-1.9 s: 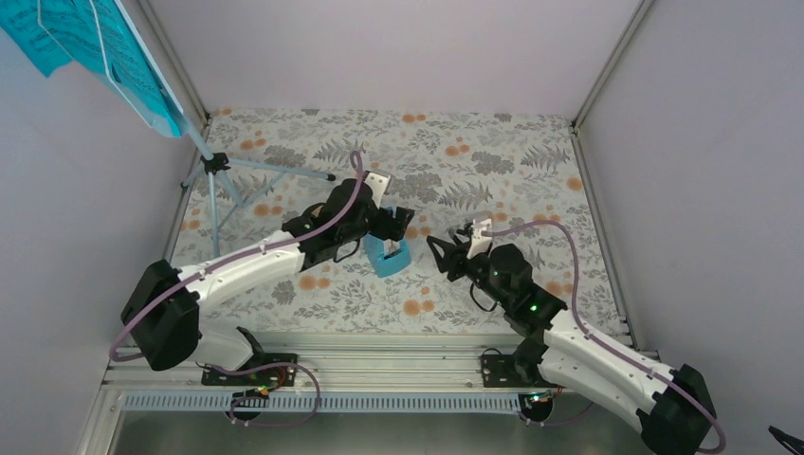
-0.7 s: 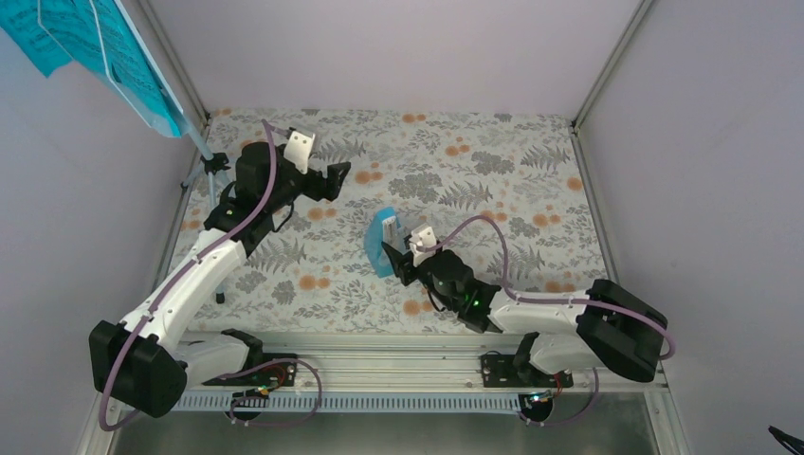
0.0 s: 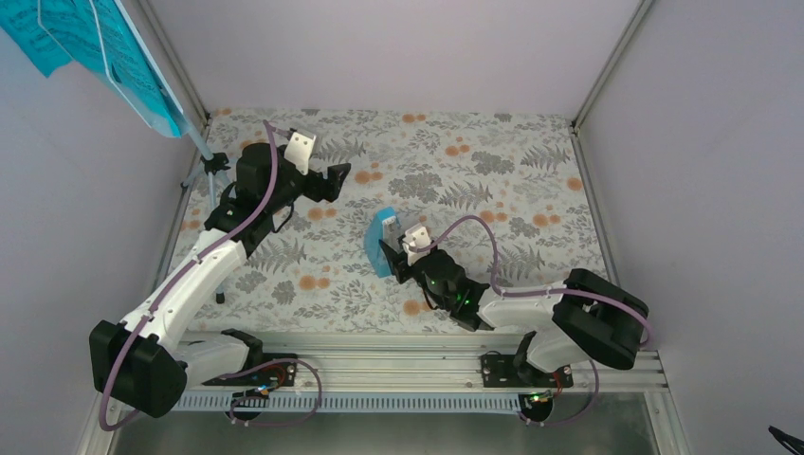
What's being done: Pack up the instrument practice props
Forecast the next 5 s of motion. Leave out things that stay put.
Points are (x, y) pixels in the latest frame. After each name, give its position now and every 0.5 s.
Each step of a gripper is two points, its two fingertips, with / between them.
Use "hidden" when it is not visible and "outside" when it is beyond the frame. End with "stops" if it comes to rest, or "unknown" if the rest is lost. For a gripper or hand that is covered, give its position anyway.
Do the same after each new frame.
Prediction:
robot's left gripper: (314, 149)/(349, 166) (314, 150)/(349, 166) (316, 150)/(350, 167) (316, 150)/(350, 167) (317, 151)/(350, 168) (320, 153)/(353, 170) (323, 155)/(355, 172) (329, 156)/(361, 178) (377, 199)/(399, 229) (378, 206)/(393, 227) (380, 209)/(391, 223)
robot's right gripper: (382, 241)/(402, 229) (383, 240)/(403, 228) (383, 237)/(403, 225) (380, 239)/(400, 228) (379, 238)/(399, 227) (375, 237)/(397, 225) (367, 241)/(401, 222) (390, 240)/(428, 219) (451, 206)/(489, 203) (447, 210)/(483, 208) (448, 214)/(484, 212)

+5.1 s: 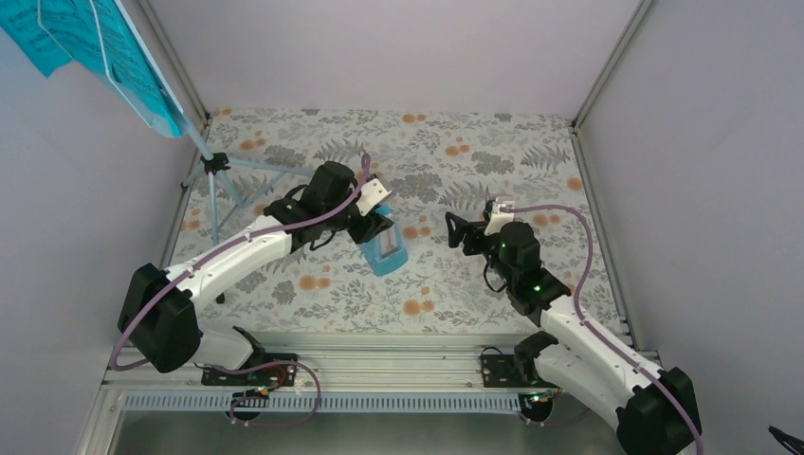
blue metronome: (383, 243) (380, 236) (380, 224) (381, 223) (381, 220) (383, 214) (383, 213) (382, 212) stops
robot's left gripper: (380, 209)/(391, 223) (374, 201)/(387, 213) (372, 190)/(392, 197) (365, 172)/(403, 188) (316, 152)/(356, 172) (319, 153)/(358, 174) stops
robot's right gripper: (449, 214)/(485, 211) (449, 214)/(484, 211) (434, 232)/(467, 225) (395, 266)/(425, 252) (386, 250)/(413, 243) (397, 249)/(427, 237) (381, 250)/(412, 236) (377, 244)/(409, 230) (379, 239)/(405, 229) (385, 238)/(403, 231) (390, 249)/(419, 235)

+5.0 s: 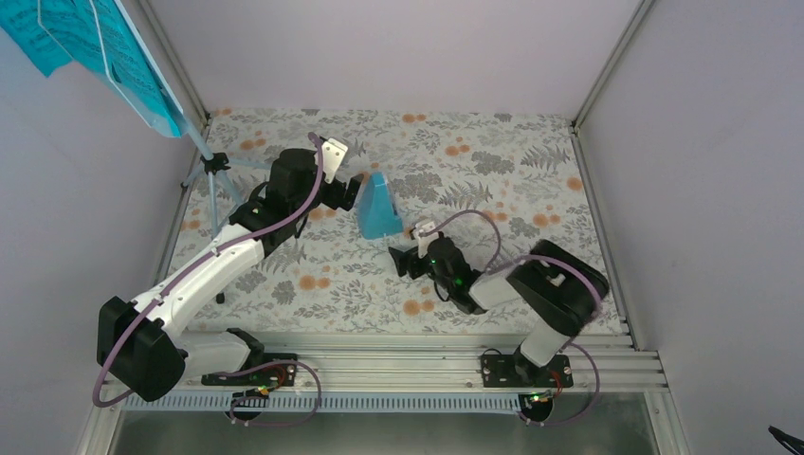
blue metronome: (378, 209) (378, 209) (357, 210) (350, 211) (353, 209) (384, 200) (477, 196) (505, 196) stops
robot's left gripper: (324, 154)/(362, 176) (320, 150)/(360, 172) (320, 150)/(360, 172) (300, 146)/(343, 163) (295, 145)/(339, 161) (294, 145)/(338, 161) (294, 144)/(338, 161) (294, 144)/(338, 161) (308, 155)/(347, 169) (210, 181)/(247, 172) (179, 140)/(207, 138)
robot's right gripper: (391, 248)/(421, 233) (410, 204)/(427, 202) (370, 248)/(385, 238) (362, 209)/(387, 184) (332, 198)/(345, 173) (365, 175)/(382, 166) (490, 162)/(512, 170) (503, 162)/(537, 181) (520, 135)/(559, 153) (511, 140)/(552, 150) (491, 162)/(529, 164)

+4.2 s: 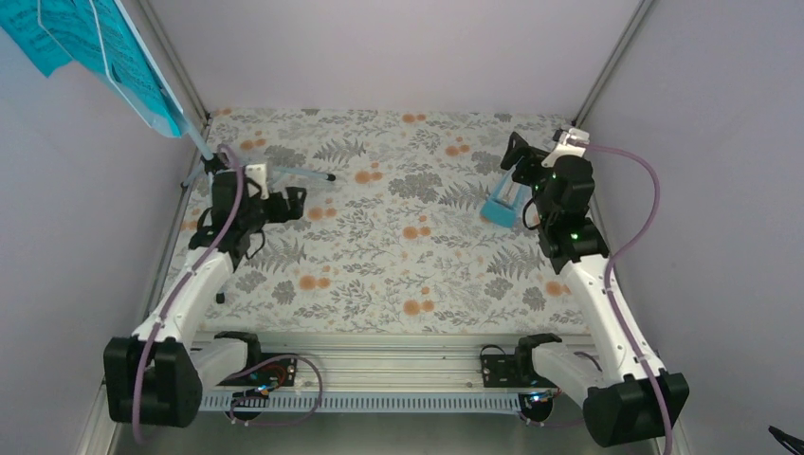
tripod music stand with blue sheet music: (158, 107) (158, 107) (158, 107) (162, 107) (184, 105) (205, 103) (244, 104) (320, 110) (371, 112) (383, 111) (383, 111)
robot's left gripper: (271, 192)/(306, 190) (176, 168)/(210, 159) (170, 122)/(198, 122) (173, 116)/(193, 116) (190, 115)/(200, 117) (199, 114)/(205, 115) (258, 108)/(265, 110) (329, 122)/(337, 124) (381, 119)/(389, 121) (354, 133)/(394, 149) (261, 136)/(303, 143)
robot's right gripper: (514, 135)/(555, 148) (500, 153)/(539, 159) (484, 167)/(521, 166) (482, 167)/(518, 164) (482, 166)/(518, 162) (484, 173)/(520, 168) (486, 174)/(522, 169) (483, 177)/(518, 171) (475, 183)/(509, 175) (467, 186)/(498, 183) (398, 201)/(428, 196)

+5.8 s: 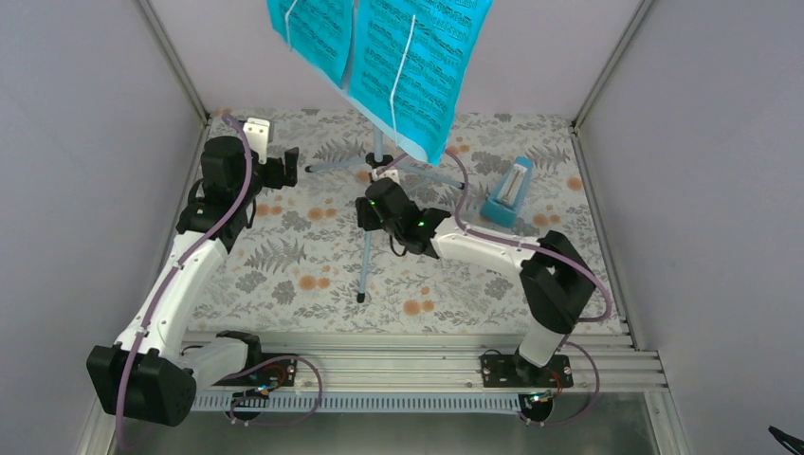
robot's left gripper: (252, 141)/(296, 150) (251, 142)/(295, 151) (257, 143)/(300, 153) (256, 145)/(300, 155) (251, 145)/(296, 154) (253, 145)/(297, 155) (312, 154)/(341, 179) (349, 185)/(362, 205) (362, 203)/(366, 210) (366, 199)/(369, 202) (378, 175)/(383, 179)
robot's right gripper: (358, 203)/(383, 200) (366, 204)/(370, 204) (383, 215)/(385, 213) (379, 222)/(403, 196) (379, 227)/(405, 215) (387, 213)/(404, 207) (389, 208)/(392, 205) (395, 221)/(398, 219) (395, 225)/(397, 222) (389, 222)/(417, 197) (403, 220)/(437, 197)

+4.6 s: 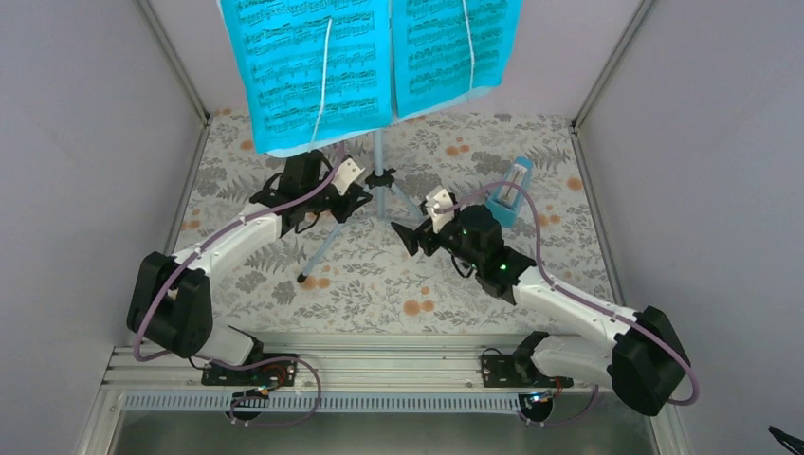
tripod music stand with blue sheet music: (374, 111) (388, 100) stops
robot's left gripper: (368, 193)/(370, 196) (367, 165)/(385, 179) (277, 144)/(313, 153) (253, 123)/(288, 139) (275, 120)/(292, 131) (286, 124)/(297, 130) (292, 127)/(300, 132) (299, 122)/(307, 127) (303, 121)/(306, 123) stops
robot's right gripper: (392, 223)/(424, 196) (407, 217)/(442, 195) (401, 196)/(436, 176) (385, 161)/(414, 139) (378, 152)/(406, 132) (378, 152)/(406, 132) (377, 154)/(405, 135) (370, 155)/(396, 135) (366, 139)/(389, 116) (344, 100)/(364, 79) (328, 70)/(338, 61)

